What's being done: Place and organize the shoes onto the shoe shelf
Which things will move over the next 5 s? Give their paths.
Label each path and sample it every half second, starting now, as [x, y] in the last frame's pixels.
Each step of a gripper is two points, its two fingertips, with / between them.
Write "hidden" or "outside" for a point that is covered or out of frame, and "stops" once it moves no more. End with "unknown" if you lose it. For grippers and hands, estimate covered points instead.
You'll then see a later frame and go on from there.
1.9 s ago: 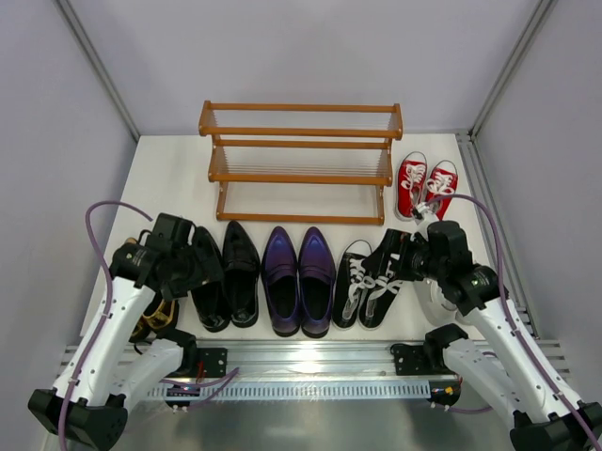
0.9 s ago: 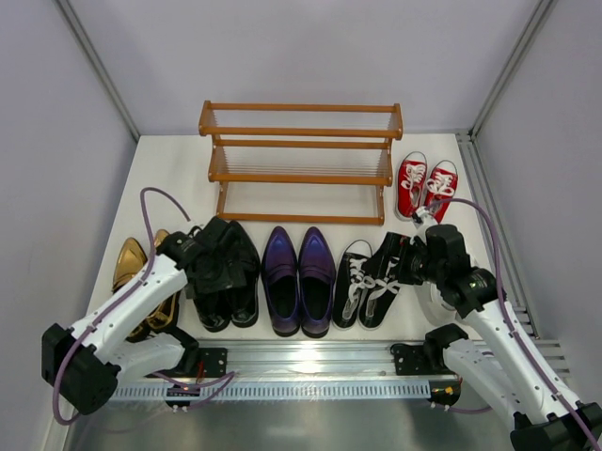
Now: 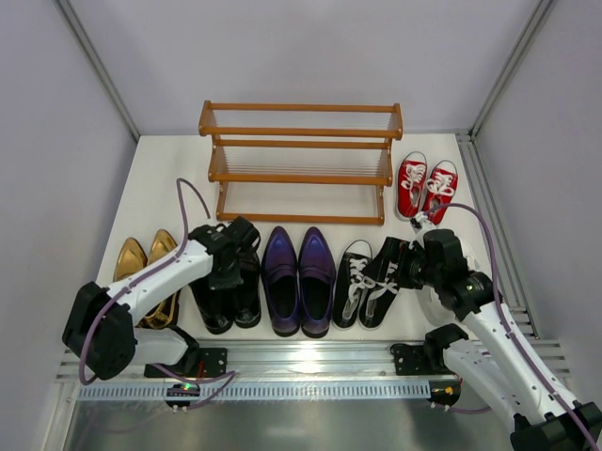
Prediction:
black loafer: [212, 281] [217, 264] [229, 244] [246, 221] [242, 204] [239, 198] [240, 193] [242, 185] [244, 178] stops
black loafer: [244, 275] [251, 262] [265, 248] [280, 229] [273, 212] [268, 203] [267, 197] [269, 189] [270, 182] stops
robot's left gripper: [225, 289]/[226, 289] [223, 265]/[224, 265] [244, 255]/[245, 255] [260, 237]/[261, 237] [253, 207]/[254, 207] [246, 205]/[247, 205] [244, 202]/[245, 202] [250, 191]/[251, 191] [252, 183]/[253, 183] [250, 180]/[251, 181] [232, 173]/[255, 176]

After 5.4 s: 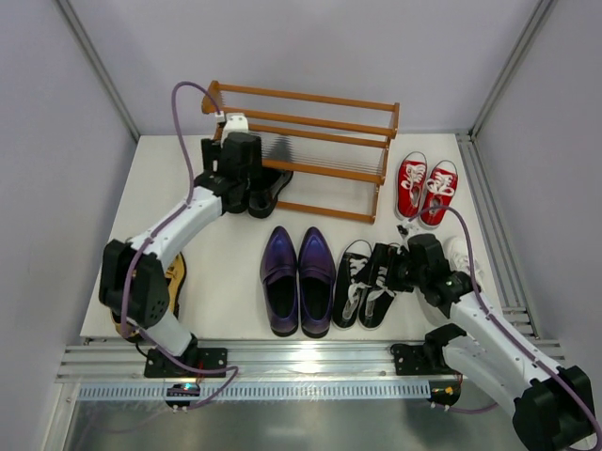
purple loafer: [280, 281] [280, 281] [280, 281] [280, 285] [295, 261] [311, 235] [309, 212] [310, 197] [315, 185] [321, 176] [320, 172]
purple loafer: [316, 282] [316, 282] [316, 282] [317, 283] [334, 261] [349, 238] [345, 217] [345, 201] [349, 189] [354, 182] [352, 177]
robot's left gripper: [214, 164]/[247, 162] [189, 195]/[225, 182] [177, 224]/[213, 210] [178, 231]/[214, 218] [175, 232]/[212, 220] [172, 230]/[210, 218] [168, 233]/[206, 221] [163, 237]/[201, 224] [160, 239]/[198, 227] stops
robot's right gripper: [356, 276]/[382, 280] [297, 281]/[328, 270] [288, 304]/[319, 296] [299, 306]/[301, 306] [317, 291]/[319, 291] [336, 257]/[338, 257] [326, 237]/[328, 237] [328, 214]/[330, 214] [334, 204]/[336, 204] [339, 200]/[341, 200] [340, 197]/[342, 197]

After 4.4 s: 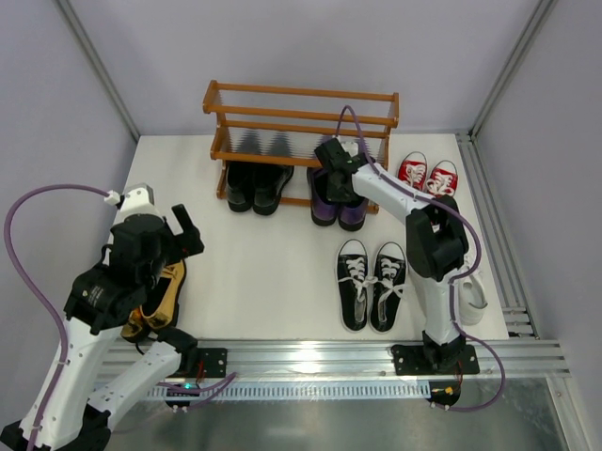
robot's left gripper: [159, 242]/[197, 230] [159, 244]/[198, 232] [157, 244]/[197, 232] [158, 244]/[197, 233] [160, 244]/[198, 233] [177, 237]/[214, 227] [184, 236]/[221, 225] [145, 255]/[179, 234] [132, 300]/[161, 274] [123, 305]/[152, 282] [129, 309]/[156, 292]
robot's right gripper: [339, 200]/[341, 200] [340, 197]/[342, 197] [337, 190]/[338, 190] [327, 180]/[341, 182] [324, 180]/[348, 184] [367, 218]/[401, 228] [387, 250]/[421, 264] [358, 257]/[389, 265] [350, 271]/[379, 274] [356, 277]/[384, 279] [357, 280]/[384, 282]

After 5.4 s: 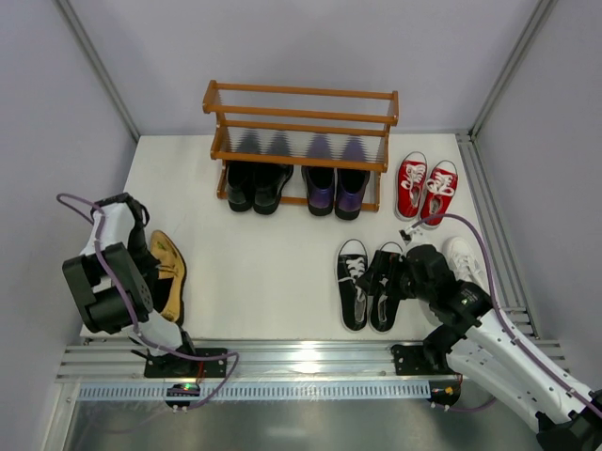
gold loafer: hidden [138, 300] [138, 300] [138, 300] [141, 299] [155, 305] [164, 309] [167, 309] [167, 309] [172, 296] [182, 259]
gold loafer: [166, 281] [182, 276] [182, 276] [182, 276] [182, 276] [182, 276] [183, 276] [184, 276] [185, 276] [192, 271] [212, 243]
robot's left gripper: [147, 297]/[152, 294] [189, 264]/[190, 264] [148, 276]/[179, 254] [142, 305]/[170, 280] [156, 306]/[175, 288] [183, 300]/[184, 300] [192, 298]/[193, 297] [174, 300]/[192, 273] [179, 298]/[193, 274] [194, 293]/[195, 292] [189, 256]/[190, 256]

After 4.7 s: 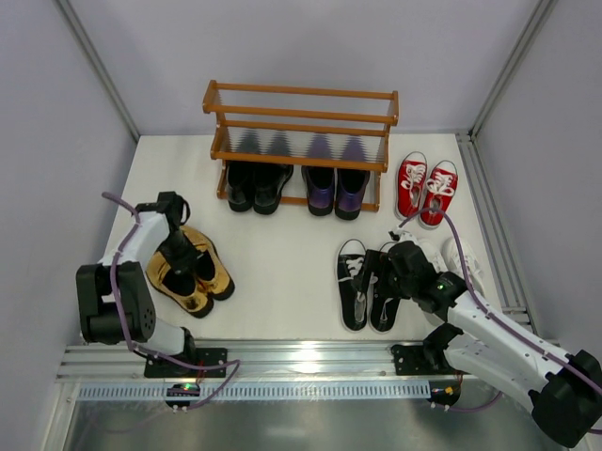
gold loafer: [176, 281] [188, 238] [211, 201] [240, 168] [237, 154] [234, 139] [239, 131] [240, 128] stops
gold loafer: [203, 261] [221, 226] [246, 196] [275, 167] [269, 155] [264, 141] [267, 133] stops
robot's left gripper: [195, 278]/[196, 278] [195, 249]/[196, 248] [225, 214]/[226, 214] [256, 179]/[257, 179] [247, 165]/[248, 165] [244, 153]/[245, 153] [250, 138]/[251, 138] [251, 132]/[252, 133] [235, 127]/[255, 129] [219, 116]/[252, 115] [196, 154]/[233, 147]
robot's right gripper: [354, 282]/[383, 287] [355, 279]/[385, 284] [354, 265]/[385, 270] [358, 264]/[390, 269] [359, 265]/[391, 270] [359, 264]/[391, 270] [359, 264]/[391, 270] [359, 265]/[391, 271] [359, 266]/[391, 271] [358, 266]/[391, 271] [360, 252]/[392, 258]

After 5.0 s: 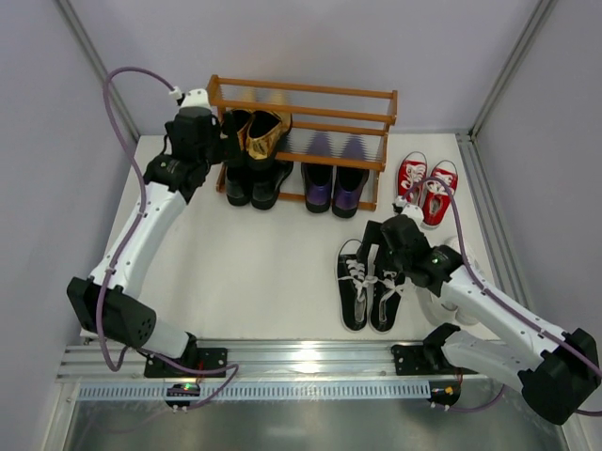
black sneaker with white laces: [353, 285] [353, 285] [353, 285] [353, 285] [352, 286] [350, 289] [340, 266] [323, 207] [312, 160] [316, 148] [319, 139]
black sneaker with white laces: [388, 287] [388, 287] [388, 287] [388, 287] [387, 287] [383, 288] [373, 262] [358, 202] [346, 156] [347, 147] [349, 139]
robot's left gripper: [196, 149]/[233, 143] [197, 191]/[231, 181] [203, 214]/[236, 205] [205, 219]/[237, 210] [203, 219]/[236, 210] [202, 219]/[235, 211] [191, 221]/[225, 211] [172, 220]/[208, 208] [167, 224]/[203, 211] [164, 226]/[200, 214] [160, 230]/[197, 218]
robot's right gripper: [359, 252]/[391, 259] [382, 252]/[416, 263] [403, 257]/[435, 274] [355, 294]/[388, 299] [357, 299]/[375, 302] [367, 303]/[370, 303] [362, 286]/[365, 286] [345, 223]/[348, 223] [331, 175]/[333, 174] [335, 162]/[338, 162] [334, 153]/[337, 153]

